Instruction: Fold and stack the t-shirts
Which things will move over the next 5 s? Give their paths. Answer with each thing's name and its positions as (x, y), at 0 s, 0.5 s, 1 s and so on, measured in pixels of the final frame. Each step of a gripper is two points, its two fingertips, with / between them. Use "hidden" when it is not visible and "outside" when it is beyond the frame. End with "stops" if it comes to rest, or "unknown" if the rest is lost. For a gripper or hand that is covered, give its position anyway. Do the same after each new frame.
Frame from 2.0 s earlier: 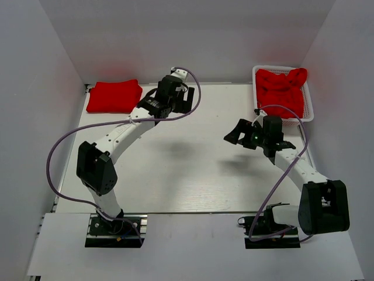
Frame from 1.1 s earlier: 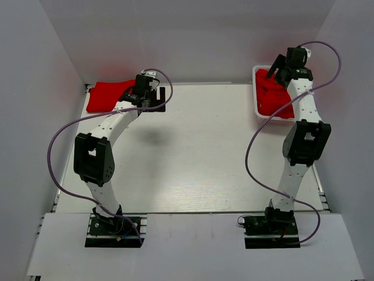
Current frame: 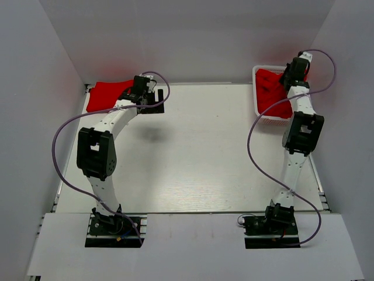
red t-shirt: (281, 94) (285, 76) (263, 69) (217, 91) (199, 146) (196, 158) (196, 158) (196, 158) (194, 149) (192, 135) (201, 119)
robot's left gripper: (145, 111)/(162, 111) (146, 108)/(163, 108) (146, 106)/(163, 106) (141, 96)/(159, 96) (135, 131)/(153, 128) (151, 160)/(168, 160) (150, 175)/(167, 175) (160, 174)/(164, 174) (160, 163)/(160, 163) (139, 112)/(139, 112) (88, 81)/(88, 81)
robot's right gripper: (285, 78)/(285, 78) (305, 23)/(305, 23) outside (246, 2)/(246, 2) (214, 134)/(227, 135) (233, 141)/(251, 143) (233, 156)/(251, 156) (224, 160)/(241, 159) (226, 151)/(226, 151) (257, 94)/(257, 94) (325, 65)/(325, 65)

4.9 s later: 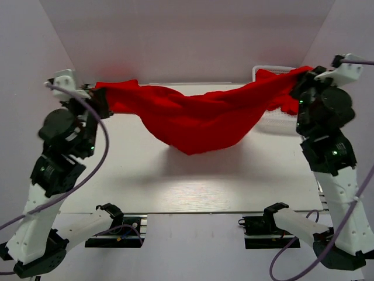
red t-shirt: (199, 114) (206, 132) (202, 162) (196, 151) (196, 150) (196, 150) (193, 149) (193, 141) (194, 136) stops
robot's left gripper: (103, 86)/(103, 86) (42, 72)/(42, 72) (107, 79)/(107, 79) (113, 132)/(130, 127) (127, 115)/(145, 113) (141, 127)/(157, 127) (133, 162)/(151, 158) (156, 168)/(172, 164) (143, 155)/(161, 152) (131, 202)/(146, 195) (138, 201)/(150, 195)
robot's right gripper: (305, 70)/(305, 70) outside (290, 70)/(290, 70) (225, 96)/(241, 94) (215, 103)/(232, 101) (223, 162)/(240, 164) (218, 147)/(235, 149) (210, 107)/(224, 108) (218, 106)/(234, 106) (236, 147)/(254, 150) (237, 152)/(254, 157)

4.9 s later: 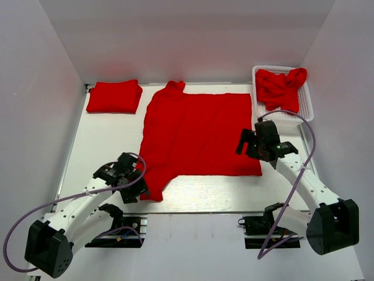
red t-shirt: (194, 136) (194, 136) (194, 135) (194, 134) (194, 134) (195, 138) (197, 138) (200, 131) (202, 125) stops
robot's left gripper: (138, 201)/(150, 195) (143, 196)/(144, 196) (146, 177)/(146, 177) (149, 162)/(149, 162) (147, 167)/(147, 167) (145, 172)/(145, 172) (151, 163)/(151, 163) (151, 126)/(151, 126) (152, 115)/(152, 115) (165, 104)/(165, 104) (153, 98)/(169, 99)
robot's right gripper: (237, 150)/(255, 155) (235, 163)/(252, 169) (241, 169)/(258, 177) (242, 169)/(258, 178) (244, 165)/(257, 172) (254, 176)/(254, 176) (255, 175)/(255, 175) (258, 158)/(258, 158) (260, 146)/(260, 146) (262, 141)/(262, 141) (256, 131)/(270, 136)

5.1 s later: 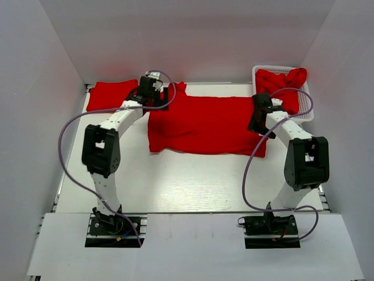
red t-shirt: (203, 124) (203, 124) (203, 124) (203, 124) (203, 125) (202, 133) (202, 148) stops
robot's left gripper: (149, 106)/(166, 107) (142, 147)/(159, 146) (150, 149)/(156, 149) (152, 151)/(152, 151) (145, 142)/(145, 142) (138, 171)/(138, 171) (130, 193)/(146, 184) (139, 162)/(156, 158) (154, 166)/(164, 165) (157, 171)/(160, 171) (160, 168)/(160, 168)
robot's right gripper: (256, 132)/(271, 137) (256, 156)/(272, 163) (256, 155)/(270, 161) (257, 154)/(266, 158) (264, 155)/(264, 155) (268, 167)/(268, 167) (263, 169)/(280, 180) (261, 155)/(279, 164) (255, 156)/(273, 164) stops

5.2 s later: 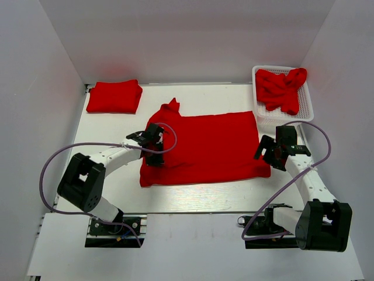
robot's left gripper: (161, 166)/(161, 166) (170, 150)/(170, 150) (176, 140)/(176, 140) (182, 136)/(182, 136) (184, 130)/(193, 137) (165, 108)/(179, 117) (162, 107)/(172, 118) (161, 98)/(171, 108) (166, 105)/(166, 105) (163, 105)/(163, 105) (163, 101)/(163, 101)
robot's right gripper: (256, 158)/(274, 166) (256, 158)/(274, 166) (257, 158)/(275, 166) (258, 160)/(276, 167) (260, 158)/(278, 165) (258, 141)/(277, 148) (257, 143)/(275, 150) (256, 144)/(275, 151) (258, 144)/(277, 151) (249, 129)/(267, 134) (233, 104)/(251, 109)

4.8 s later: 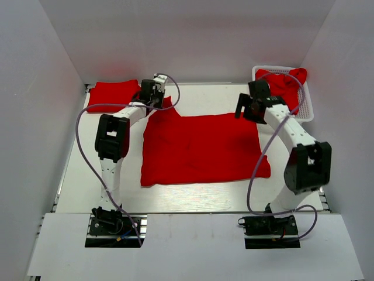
red t-shirt: (202, 148) (202, 148) (202, 148) (202, 148) (202, 148) (202, 148) (202, 149) (202, 153) (202, 157) stops
robot's left gripper: (162, 102)/(162, 102) (164, 101)/(164, 101) (161, 100)/(161, 100) (163, 99)/(163, 99) (165, 99)/(165, 99) (169, 101)/(169, 101) (167, 106)/(167, 106) (164, 116)/(164, 116) (158, 128)/(158, 128) (154, 149)/(155, 150) (142, 156)/(155, 154)
robot's right gripper: (238, 118)/(256, 121) (230, 103)/(246, 108) (227, 107)/(242, 112) (229, 110)/(243, 115) (232, 110)/(241, 114) (237, 114)/(237, 114) (241, 117)/(241, 117) (245, 125)/(245, 125) (251, 132)/(251, 132) (252, 138)/(252, 138) (244, 146)/(262, 152)

